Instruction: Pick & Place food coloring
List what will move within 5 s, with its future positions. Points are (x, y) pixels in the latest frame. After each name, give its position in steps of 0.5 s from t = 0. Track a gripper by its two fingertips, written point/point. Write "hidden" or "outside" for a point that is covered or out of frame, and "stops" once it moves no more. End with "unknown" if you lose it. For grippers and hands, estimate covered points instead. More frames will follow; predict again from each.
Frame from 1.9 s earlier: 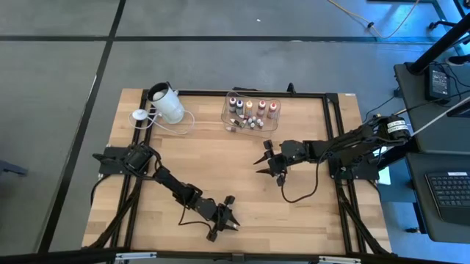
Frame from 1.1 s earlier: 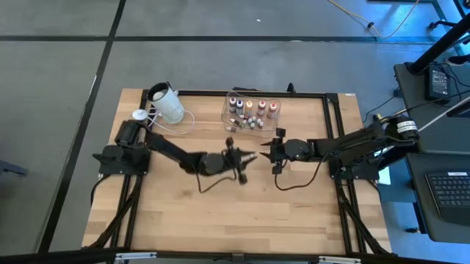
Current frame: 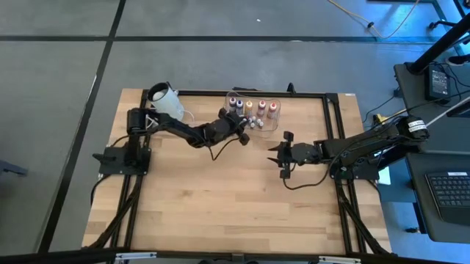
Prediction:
small white-capped food coloring bottle: (245, 122) (246, 120) (252, 118) (256, 119) (254, 122) (251, 123) stops
robot's left gripper: (248, 118)/(249, 119) (248, 116)/(249, 118) (262, 118)/(263, 120) (260, 117)/(261, 119) (254, 115)/(255, 116) (249, 115)/(250, 116) stops

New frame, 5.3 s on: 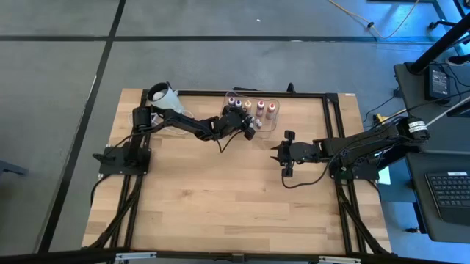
small white-capped food coloring bottle: (248, 123) (248, 123) hidden (240, 131) stops
robot's left gripper: (249, 117)/(251, 119) (248, 117)/(251, 119) (249, 117)/(252, 121) (232, 136)/(233, 140) (205, 140)/(206, 144) (201, 136)/(201, 141) (194, 127)/(195, 131) (185, 122)/(186, 125) (178, 114)/(180, 118) stops
robot's right gripper: (271, 157)/(271, 149) (271, 157)/(271, 149) (271, 157)/(271, 149) (278, 158)/(278, 151) (282, 154)/(282, 147) (285, 147)/(285, 140) (292, 137)/(292, 131) (300, 124)/(303, 118) stops

